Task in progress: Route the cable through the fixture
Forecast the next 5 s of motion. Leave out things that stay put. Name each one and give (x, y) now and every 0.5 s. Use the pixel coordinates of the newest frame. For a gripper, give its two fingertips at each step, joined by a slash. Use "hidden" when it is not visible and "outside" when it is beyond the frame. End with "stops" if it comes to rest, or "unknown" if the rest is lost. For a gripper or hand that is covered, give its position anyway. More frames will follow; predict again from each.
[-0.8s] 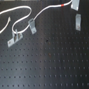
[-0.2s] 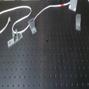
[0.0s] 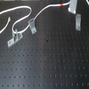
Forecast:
white cable with red band: (30, 16) (30, 15) (32, 15) (32, 15) (33, 15) (34, 15) (35, 15) stops
robot gripper: outside outside (78, 2)/(78, 1) (77, 4)/(77, 2) (75, 6)/(76, 4) (74, 9)/(74, 7) (73, 12)/(73, 11) (73, 13)/(74, 11) (73, 14)/(73, 12) (73, 14)/(73, 13) (72, 15)/(72, 13)

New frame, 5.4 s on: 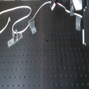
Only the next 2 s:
robot gripper: (72, 15)/(72, 13) (72, 18)/(72, 17) (72, 22)/(72, 20) (72, 24)/(72, 22) (70, 25)/(71, 23)

